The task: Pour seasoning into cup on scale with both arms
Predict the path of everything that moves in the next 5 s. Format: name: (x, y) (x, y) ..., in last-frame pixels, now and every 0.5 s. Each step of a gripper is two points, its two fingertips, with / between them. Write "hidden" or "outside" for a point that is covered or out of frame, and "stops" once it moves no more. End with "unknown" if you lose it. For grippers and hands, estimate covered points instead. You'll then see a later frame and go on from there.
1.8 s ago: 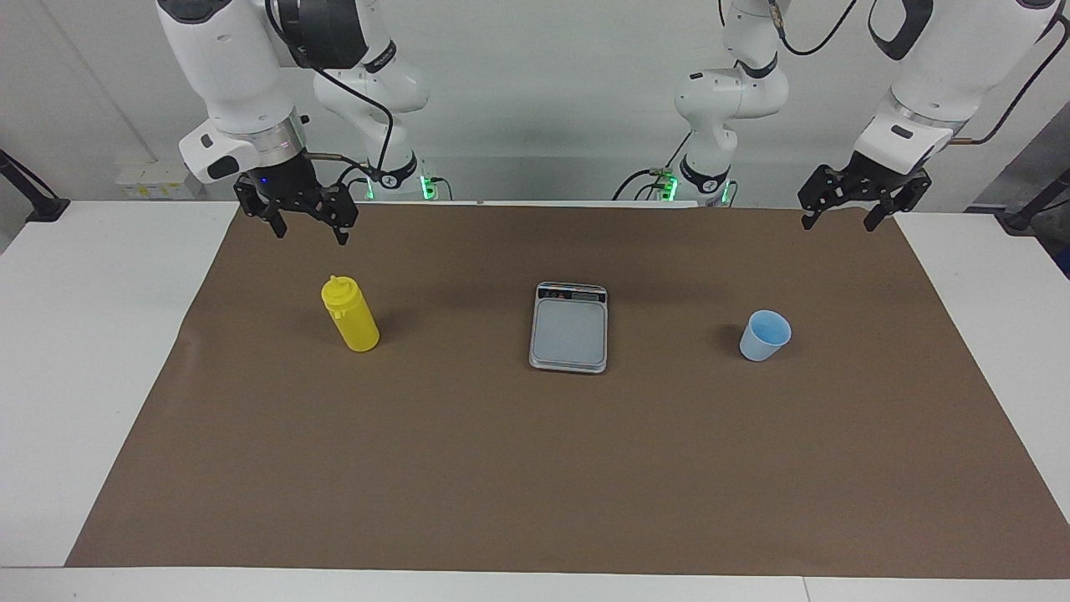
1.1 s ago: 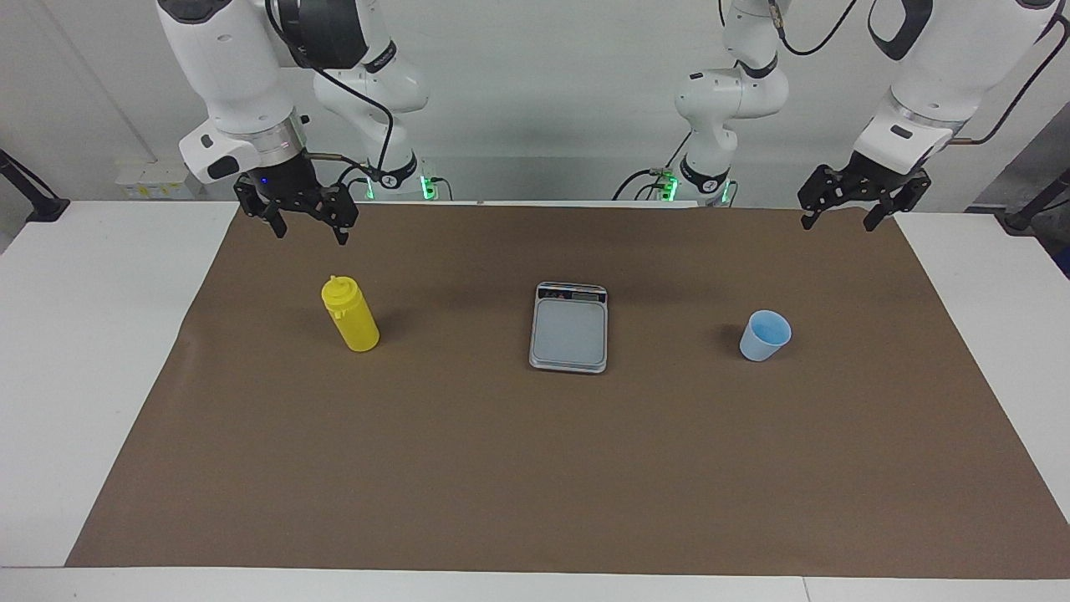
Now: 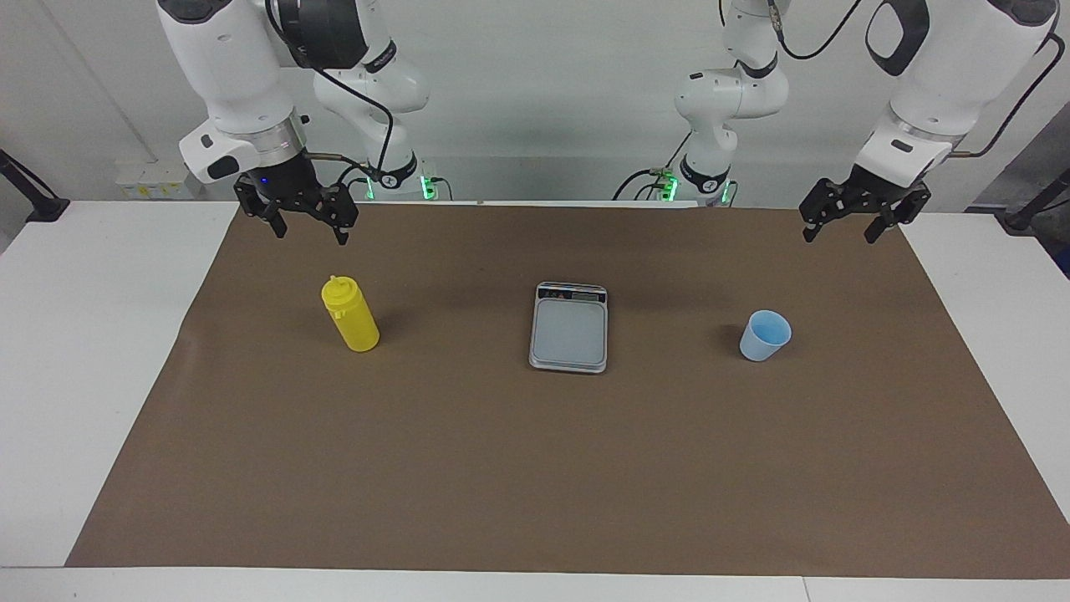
blue plastic cup: (764, 336) (764, 336) (764, 336) (764, 336) (764, 336) (770, 333) (759, 325) (663, 303) (596, 301) (578, 310) (574, 314)
robot's left gripper: (812, 236)/(870, 236) (801, 292)/(851, 289) (785, 325)/(829, 320) (772, 333)/(812, 326) (772, 338)/(793, 334) (784, 336)/(786, 336) (788, 328)/(790, 328) (682, 306)/(684, 306) (613, 306)/(614, 306) (595, 315)/(596, 315) (588, 319)/(589, 319)

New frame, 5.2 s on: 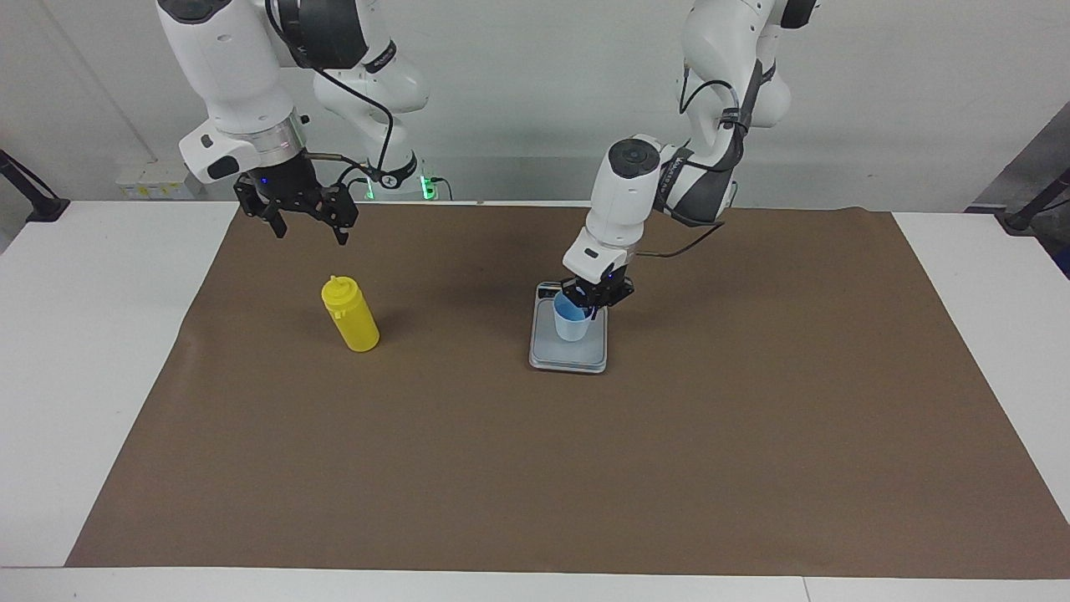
robot's left gripper: (588, 320)/(589, 320) (582, 324)/(599, 323) (606, 310)/(657, 306) (715, 286)/(772, 286) (797, 268)/(855, 269) (812, 240)/(874, 243) (811, 237)/(872, 240) (817, 237)/(878, 240) (821, 237)/(880, 240) (815, 233)/(873, 235) (814, 232)/(872, 235)
robot's right gripper: (284, 233)/(341, 240) (284, 233)/(341, 240) (284, 233)/(341, 240) (284, 233)/(341, 240) (284, 233)/(341, 240) (284, 233)/(341, 240) (284, 233)/(341, 240) (267, 236)/(320, 249) (259, 254)/(277, 284) (267, 284)/(263, 322) (298, 307)/(283, 347)

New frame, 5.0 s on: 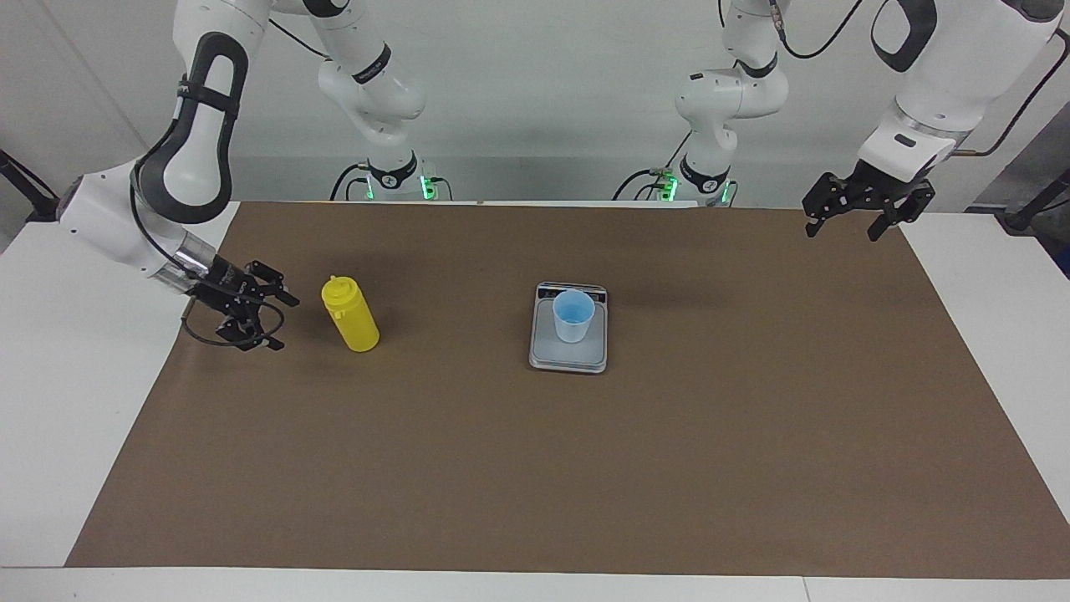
yellow squeeze bottle: (349, 314) (349, 314) (355, 314) (365, 314) (393, 319) (416, 318) (450, 326) (480, 334) (507, 341) stops
robot's right gripper: (297, 307)/(282, 346) (328, 303)/(314, 341) (359, 301)/(345, 338) (378, 306)/(371, 334) (403, 312)/(404, 335) (432, 312)/(434, 332) (448, 319)/(454, 340) (469, 340)/(484, 359) (499, 336)/(518, 354) stops

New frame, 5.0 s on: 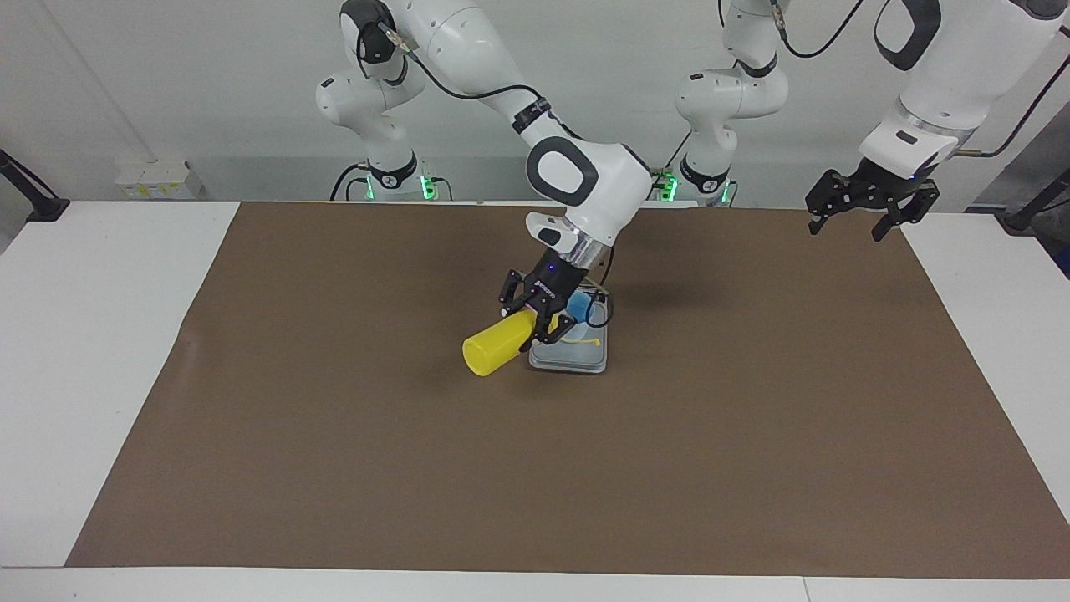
yellow squeeze bottle: (513, 336) (511, 332) (497, 320) (484, 297) (420, 290) (377, 303) (351, 315) (350, 317) (340, 321) stops
robot's right gripper: (501, 333)/(520, 351) (502, 332)/(521, 351) (494, 316)/(507, 336) (486, 290)/(493, 312) (432, 282)/(430, 307) (364, 295)/(355, 320) (366, 308)/(356, 331) (365, 310)/(355, 333) (323, 291)/(304, 326) (284, 274)/(290, 306) (297, 273)/(326, 301)

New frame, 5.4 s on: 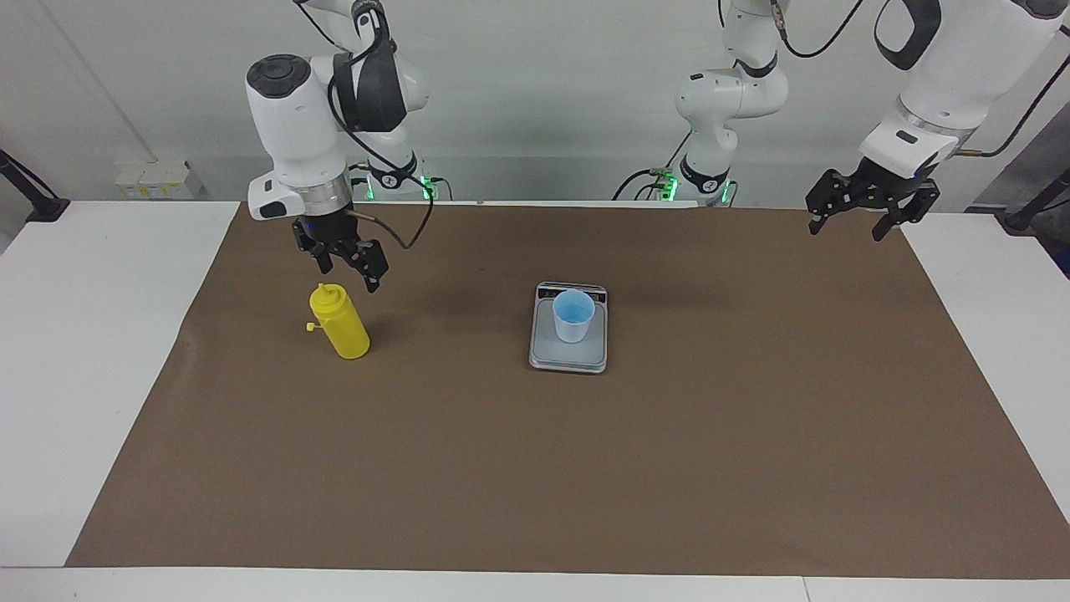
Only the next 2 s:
robot's right gripper: (327, 271)/(370, 289) (312, 252)/(369, 256) (293, 237)/(352, 242) (274, 223)/(332, 231) (291, 223)/(347, 227)

